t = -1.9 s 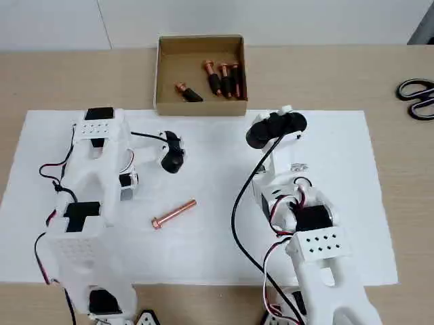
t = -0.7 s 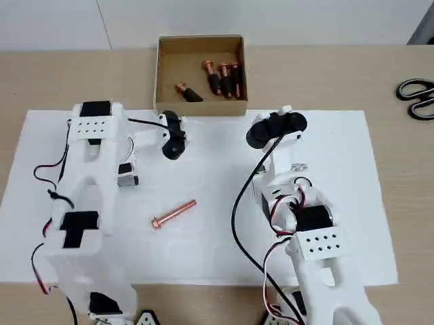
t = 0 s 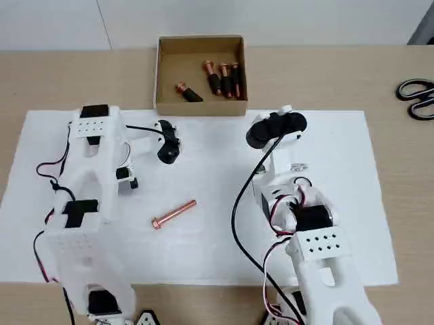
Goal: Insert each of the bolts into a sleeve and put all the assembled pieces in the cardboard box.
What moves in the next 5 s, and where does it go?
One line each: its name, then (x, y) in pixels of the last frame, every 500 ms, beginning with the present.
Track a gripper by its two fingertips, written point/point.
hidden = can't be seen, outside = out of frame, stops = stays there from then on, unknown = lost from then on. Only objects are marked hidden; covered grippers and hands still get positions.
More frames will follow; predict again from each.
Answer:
black sleeve: (128, 184) (136, 175) hidden hidden (253, 179) hidden (258, 169) (258, 169) hidden hidden hidden
left gripper: (126, 190)/(125, 178) (154, 173)/(150, 161) (200, 149)/(189, 142) (248, 169)/(237, 162) (258, 176)/(245, 173) (271, 172)/(250, 169) (262, 162)/(243, 158) (182, 122)/(162, 121) (174, 128)/(154, 127) (166, 134)/(147, 134) (165, 135)/(145, 135)
right gripper: (262, 161)/(269, 158) (271, 159)/(278, 157) (294, 153)/(301, 152) (319, 155)/(326, 154) (333, 169)/(340, 169) (338, 173)/(344, 173) (338, 173)/(344, 173) (298, 165)/(305, 164) (277, 166)/(289, 163) (256, 167)/(273, 163) (248, 173)/(272, 167)

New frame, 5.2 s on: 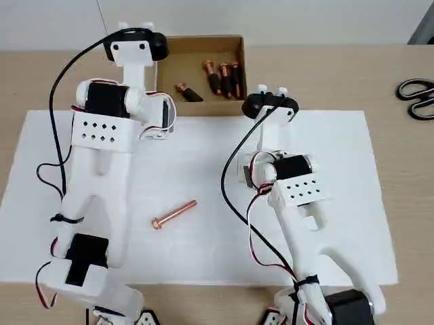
black sleeve: hidden hidden hidden (254, 165) (268, 148) (263, 115) hidden hidden hidden hidden hidden
left gripper: (165, 135)/(145, 135) (165, 135)/(145, 135) (165, 135)/(145, 135) (165, 135)/(145, 135) (165, 135)/(145, 135) (165, 136)/(145, 135) (165, 142)/(148, 134) (164, 192)/(154, 175) (169, 219)/(161, 199) (173, 227)/(164, 206) (175, 233)/(166, 210)
right gripper: (246, 175)/(273, 169) (244, 175)/(269, 169) (241, 170)/(263, 166) (247, 164)/(261, 164) (260, 146)/(275, 146) (261, 120)/(278, 116) (303, 140)/(321, 137) (287, 166)/(302, 162) (284, 171)/(299, 167) stops

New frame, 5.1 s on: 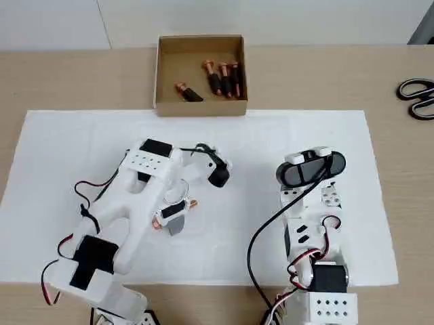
copper bolt: (174, 214) (175, 211) (179, 209) (178, 203) (174, 194) (177, 187) (180, 182) stops
left gripper: (176, 234)/(167, 211) (175, 223)/(168, 208) (177, 216)/(172, 207) (169, 209)/(167, 199) (159, 199)/(159, 189) (163, 191)/(163, 182) (168, 183)/(166, 175) (177, 174)/(166, 170) (186, 166)/(165, 165) (177, 170)/(163, 175) (167, 175)/(160, 185)

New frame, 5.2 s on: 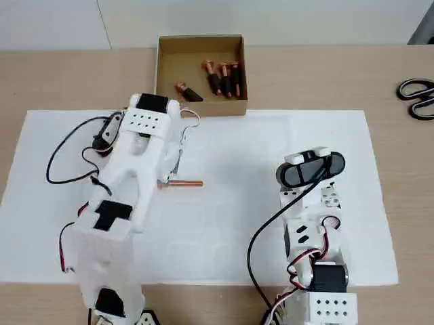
black sleeve: hidden hidden hidden hidden (251, 164) (243, 163) (233, 164) (230, 166) (230, 157) (221, 157) (225, 151)
copper bolt: (180, 183) (180, 183) (182, 181) (195, 149) (194, 146) (181, 127) (173, 115) (186, 118) (197, 124) (203, 128) (205, 129)
left gripper: (163, 177)/(159, 189) (168, 179)/(165, 191) (172, 173)/(168, 181) (187, 136)/(181, 143) (192, 128)/(182, 134) (183, 112)/(167, 117) (173, 102)/(155, 109) (189, 109)/(168, 113) (201, 114)/(178, 118) (207, 117)/(185, 121) (208, 118)/(186, 122)
right gripper: (284, 172)/(299, 168) (284, 172)/(299, 168) (284, 172)/(299, 168) (271, 169)/(286, 164) (243, 164)/(258, 157) (235, 161)/(250, 154) (225, 162)/(240, 155) (222, 164)/(237, 156) (221, 155)/(237, 147) (213, 156)/(226, 146) (216, 151)/(230, 141)

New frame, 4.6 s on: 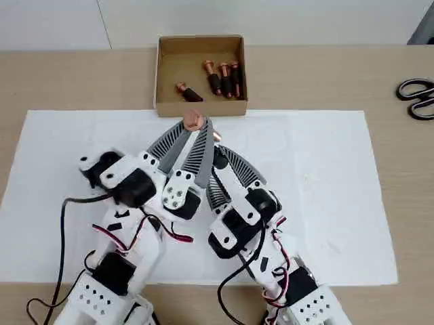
black sleeve: (219, 158) (227, 150) (228, 150) (228, 150) (228, 150) (228, 150) (228, 150) (227, 149) (227, 147) (228, 147) (230, 151)
copper bolt: (204, 129) (205, 129) (216, 136) (215, 134) (213, 131) (214, 134) (215, 138) (214, 137) (212, 136) (211, 136) (212, 139)
left gripper: (208, 118)/(186, 121) (208, 118)/(186, 122) (220, 126)/(197, 127) (219, 123)/(195, 125) (217, 120)/(193, 122) (218, 124)/(195, 125) (220, 130)/(198, 130) (219, 129)/(195, 129) (217, 128)/(193, 128) (215, 127)/(191, 128) (216, 131)/(191, 132)
right gripper: (211, 157)/(223, 147) (217, 150)/(232, 139) (219, 150)/(233, 139) (219, 150)/(233, 139) (219, 150)/(233, 139) (218, 150)/(233, 139) (218, 149)/(232, 139) (218, 148)/(232, 137) (217, 147)/(231, 136) (217, 146)/(232, 136) (220, 150)/(235, 140)

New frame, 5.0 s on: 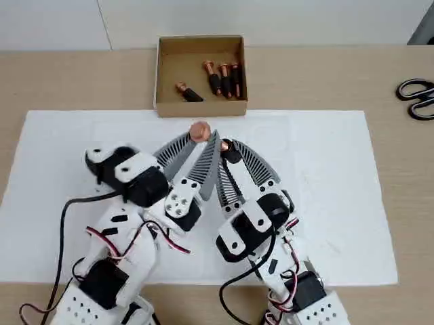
black sleeve: (230, 151) (245, 148) (243, 150) (270, 152) (258, 101) (234, 80) hidden hidden hidden (193, 91) (193, 91)
copper bolt: (212, 139) (243, 146) (241, 148) (269, 148) (258, 99) (233, 78) hidden hidden hidden (193, 91) (193, 91)
left gripper: (216, 131)/(191, 132) (218, 148)/(213, 146) (123, 109)/(118, 109) (130, 129)/(125, 129) stops
right gripper: (220, 150)/(235, 140) (230, 148)/(251, 135) (228, 149)/(247, 136) (258, 148)/(277, 138) (251, 104)/(267, 97) (227, 83)/(241, 77) (210, 75)/(222, 68) (200, 77)/(217, 65) (196, 83)/(220, 64) (191, 65)/(220, 39) (175, 36)/(204, 13)

